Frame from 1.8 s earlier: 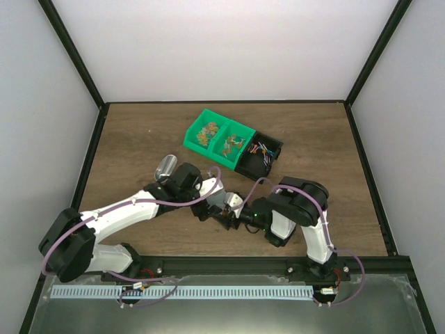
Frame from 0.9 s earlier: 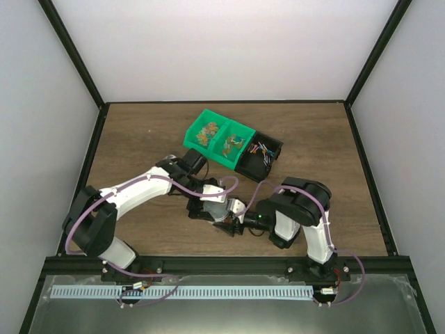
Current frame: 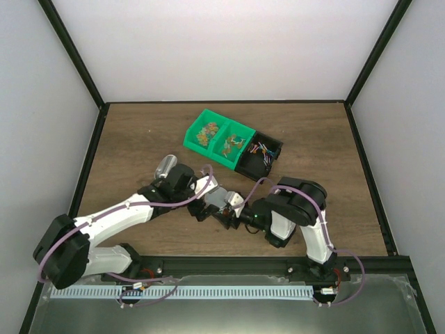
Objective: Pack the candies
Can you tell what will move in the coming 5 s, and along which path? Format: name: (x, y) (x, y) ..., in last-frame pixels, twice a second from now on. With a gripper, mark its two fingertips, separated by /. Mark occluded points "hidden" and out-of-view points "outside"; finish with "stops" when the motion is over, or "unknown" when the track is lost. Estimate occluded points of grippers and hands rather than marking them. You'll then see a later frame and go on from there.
round silver jar lid: (216, 198) (217, 197) (216, 201) (214, 206) (213, 207) (212, 205) (213, 204) (214, 204) (215, 204) (213, 208) (212, 209)
clear candy jar: (218, 205) (218, 205) (217, 208) (215, 213) (214, 214) (214, 212) (215, 211) (216, 211) (216, 211) (215, 215) (213, 216)
robot's left gripper: (207, 188)/(219, 210) (211, 189)/(222, 208) (211, 195)/(216, 217) (203, 195)/(202, 219) (209, 191)/(217, 215) (209, 192)/(219, 214) (210, 194)/(219, 216) (210, 193)/(219, 216) (211, 194)/(218, 216) (214, 199)/(214, 223) (218, 198)/(210, 221)
robot's right gripper: (212, 213)/(222, 195) (212, 212)/(222, 195) (213, 221)/(220, 201) (213, 229)/(218, 208) (209, 222)/(216, 202) (209, 221)/(216, 202) (209, 221)/(216, 201) (209, 220)/(216, 201) (208, 220)/(216, 201) (210, 226)/(215, 205) (211, 225)/(216, 205)

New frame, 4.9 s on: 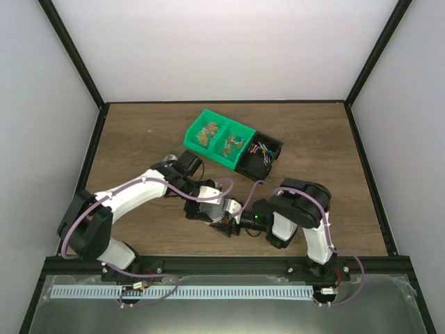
round silver jar lid: (212, 209) (212, 209) (213, 199) (215, 198) (215, 201) (214, 208) (213, 211) (211, 211) stops
clear candy jar: (213, 216) (213, 216) (216, 207) (217, 205) (216, 208) (215, 215) (214, 217) (211, 218) stops
robot's left gripper: (217, 198)/(210, 221) (209, 196)/(204, 221) (203, 190)/(213, 212) (209, 189)/(222, 209) (211, 189)/(222, 208) (210, 198)/(213, 222) (207, 198)/(206, 224) (195, 192)/(197, 218) (185, 190)/(190, 216) (180, 156)/(193, 176) (158, 108)/(178, 116)
robot's right gripper: (211, 226)/(216, 205) (210, 225)/(216, 205) (210, 215)/(219, 197) (210, 214)/(220, 196) (210, 213)/(220, 195) (212, 224)/(218, 204) (211, 230)/(217, 206) (215, 235)/(220, 209) (221, 223)/(228, 198) (229, 208)/(238, 183) (253, 137)/(269, 122)

